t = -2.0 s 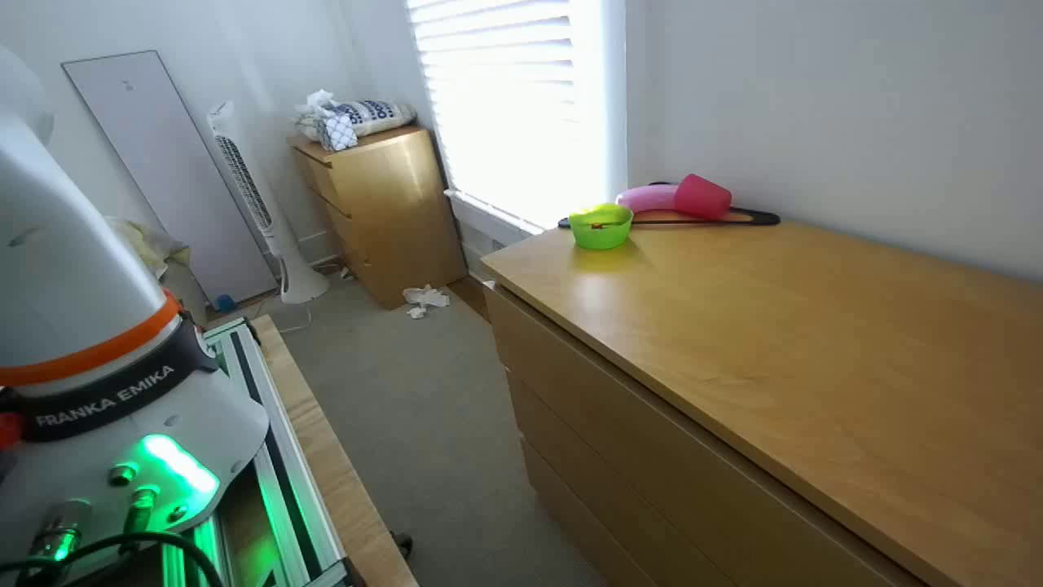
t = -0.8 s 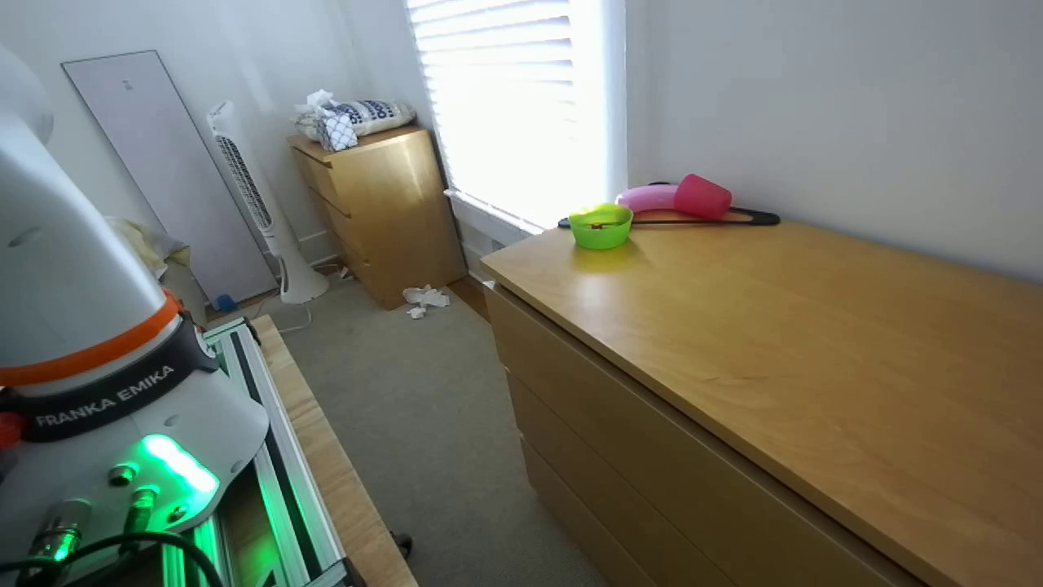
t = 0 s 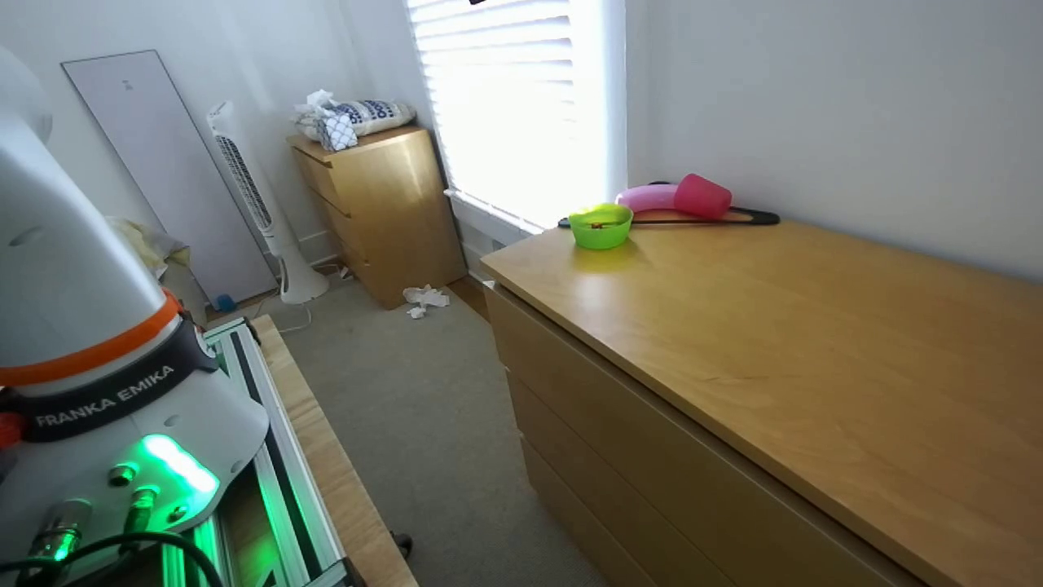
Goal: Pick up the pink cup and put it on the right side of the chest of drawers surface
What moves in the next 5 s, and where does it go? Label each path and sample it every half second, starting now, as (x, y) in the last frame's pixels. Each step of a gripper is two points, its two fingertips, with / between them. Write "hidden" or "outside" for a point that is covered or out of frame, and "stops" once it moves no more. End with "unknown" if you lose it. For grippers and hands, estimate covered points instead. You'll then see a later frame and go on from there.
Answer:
pink cup: (702, 197) (702, 197) (702, 197) (702, 197) (702, 197) (702, 197) (702, 197) (704, 198) (715, 199) (725, 201) (732, 202)
black robot gripper: outside (515, 93)/(562, 82) (547, 107)/(587, 94) (580, 122)/(613, 107) (611, 136)/(637, 119) (621, 139)/(647, 121) (641, 162)/(667, 148) (662, 174)/(684, 161) (679, 178)/(695, 167) (696, 183)/(707, 174) (707, 191)/(717, 178)

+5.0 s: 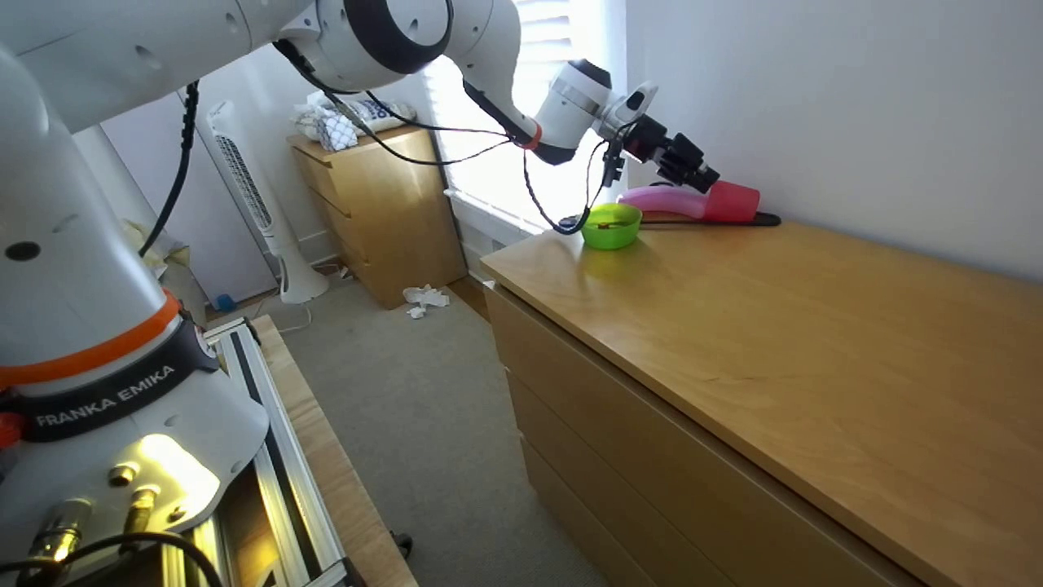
pink cup: (732, 202) (732, 202) (743, 197) (750, 182) (756, 165) (756, 142) (756, 119) (804, 121) (870, 134) (865, 134) (935, 160)
black robot gripper: (707, 191)/(717, 178) (713, 189)/(724, 175) (728, 183)/(733, 178) (732, 164)/(737, 159) (736, 145)/(741, 140) (743, 116)/(748, 112) (749, 87)/(754, 84) (804, 90)/(809, 86) (875, 103)/(880, 99) (870, 103)/(875, 100) (939, 130)/(942, 127)

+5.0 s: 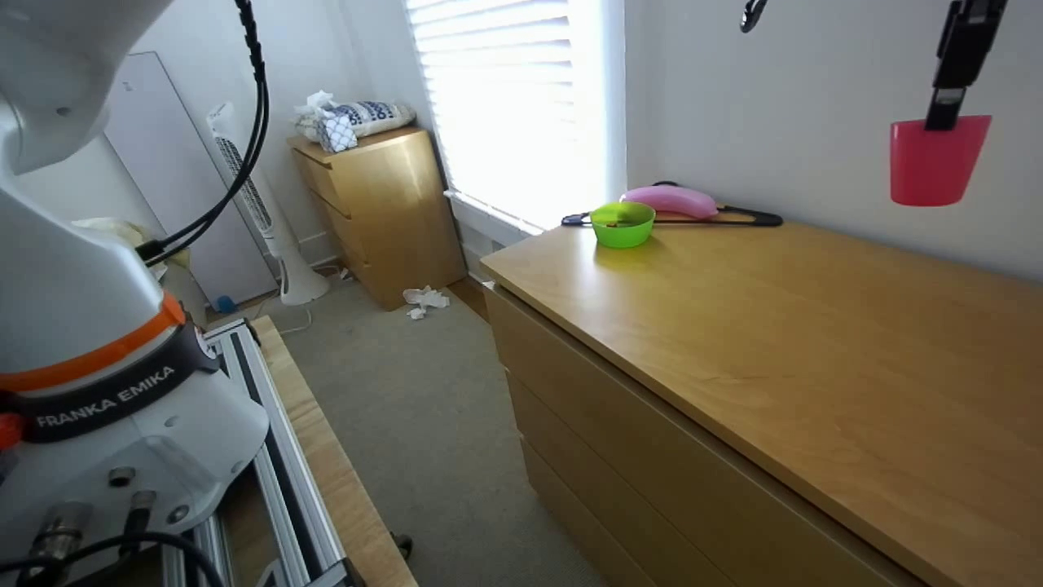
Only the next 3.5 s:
pink cup: (935, 160) (1041, 199) hidden hidden hidden hidden (1041, 390) (1041, 390)
black robot gripper: (939, 130)/(942, 127) outside outside outside outside outside (1037, 328)/(1041, 297) (945, 191)/(977, 180)

